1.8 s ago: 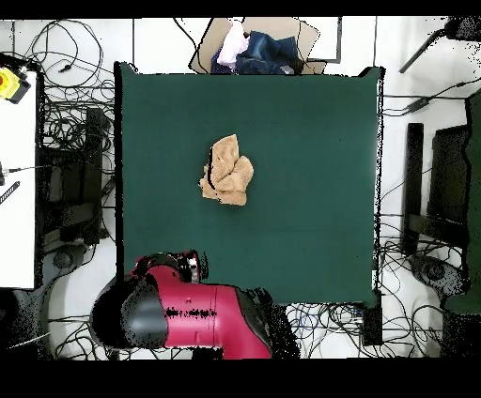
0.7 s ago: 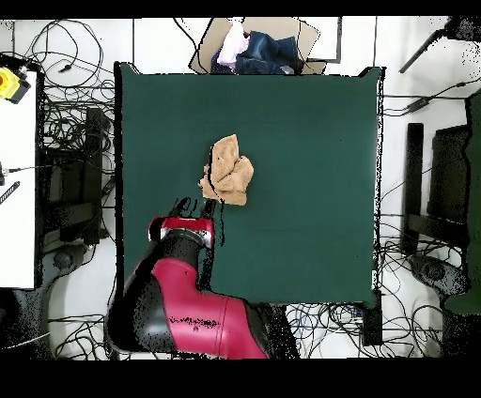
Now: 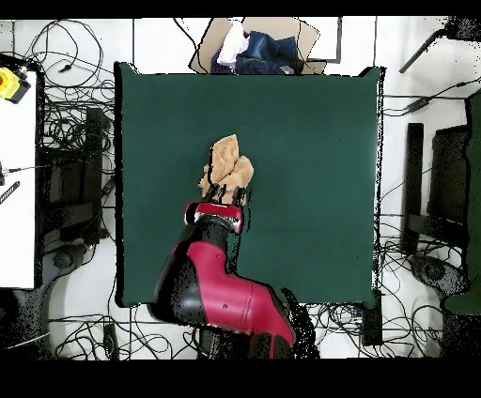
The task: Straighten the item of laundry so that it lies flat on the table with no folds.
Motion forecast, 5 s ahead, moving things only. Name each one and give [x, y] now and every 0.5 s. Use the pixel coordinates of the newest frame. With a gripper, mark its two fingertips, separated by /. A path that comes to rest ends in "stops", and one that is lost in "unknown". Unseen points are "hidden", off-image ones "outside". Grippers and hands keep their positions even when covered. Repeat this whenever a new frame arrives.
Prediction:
gripper: [221, 186]/[237, 188] [230, 188]/[245, 190] [221, 186]/[236, 188] [222, 176]/[236, 178] [220, 170]/[234, 172] [217, 171]/[231, 173] [211, 171]/[225, 173] [210, 170]/[224, 172] [216, 172]/[216, 172] stops

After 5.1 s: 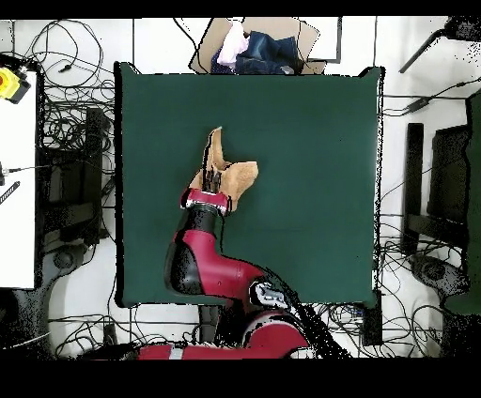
tan towel: [221, 176] [218, 173] [216, 171] [215, 179] [209, 200] [200, 220] [194, 234] [190, 239] [187, 237] [183, 237] [182, 237]
gripper: [214, 173]/[214, 173] [212, 172]/[212, 172] [212, 172]/[212, 172] [216, 180]/[216, 180] [208, 210]/[208, 210] [192, 235]/[192, 235] [189, 251]/[189, 251] [175, 258]/[175, 258] [172, 252]/[172, 252] [169, 249]/[169, 249] [159, 253]/[159, 253]

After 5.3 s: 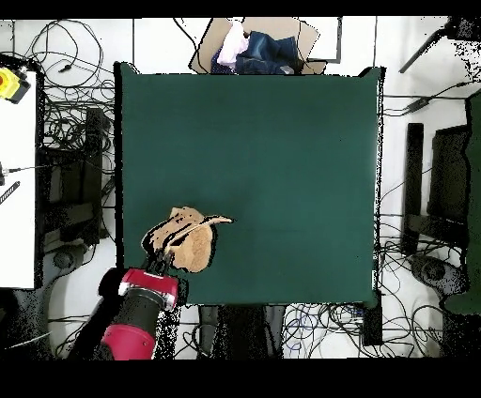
tan towel: [184, 237] [205, 227] [229, 215] [239, 215] [245, 216] [247, 216] [248, 216] [252, 216] [258, 217] [281, 213] [292, 214]
gripper: [166, 251]/[166, 251] [194, 239]/[194, 239] [229, 226]/[229, 226] [252, 216]/[252, 216] [254, 216]/[254, 216] [258, 207]/[258, 207] [264, 204]/[264, 204] [278, 205]/[278, 205] [297, 215]/[297, 215] [327, 217]/[327, 217] [339, 218]/[339, 218]

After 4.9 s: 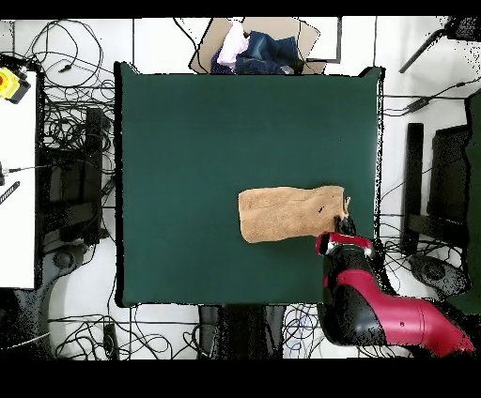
gripper: [339, 218]/[339, 218] [335, 217]/[336, 217] [317, 216]/[332, 217] [302, 219]/[316, 219] [296, 221]/[311, 221] [291, 221]/[306, 221] [287, 221]/[302, 221] [276, 217]/[291, 217] [260, 205]/[274, 206] [245, 199]/[259, 200] [240, 198]/[253, 200]

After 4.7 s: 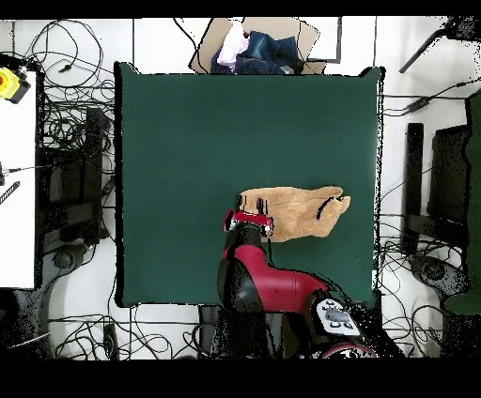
gripper: [243, 198]/[257, 200] [238, 198]/[252, 201] [240, 193]/[253, 196] [245, 185]/[258, 189] [248, 173]/[260, 179] [233, 172]/[244, 177] [222, 176]/[234, 181] [216, 176]/[228, 182] [214, 183]/[227, 190] [225, 184]/[237, 191] [232, 186]/[244, 193]

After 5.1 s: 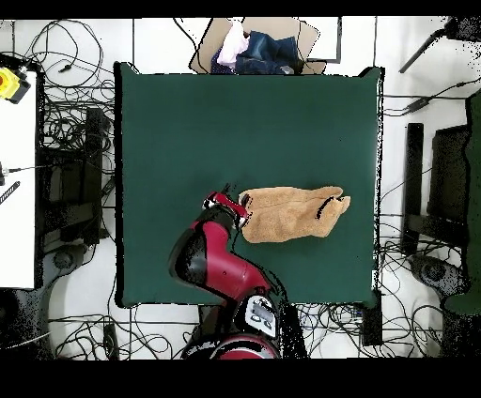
gripper: [234, 187]/[246, 194] [236, 191]/[248, 198] [236, 199]/[248, 206] [237, 199]/[249, 206] [238, 195]/[249, 202] [240, 187]/[251, 193] [244, 177]/[255, 183] [241, 176]/[253, 182] [237, 177]/[248, 183] [239, 190]/[251, 196] [243, 201]/[254, 207]

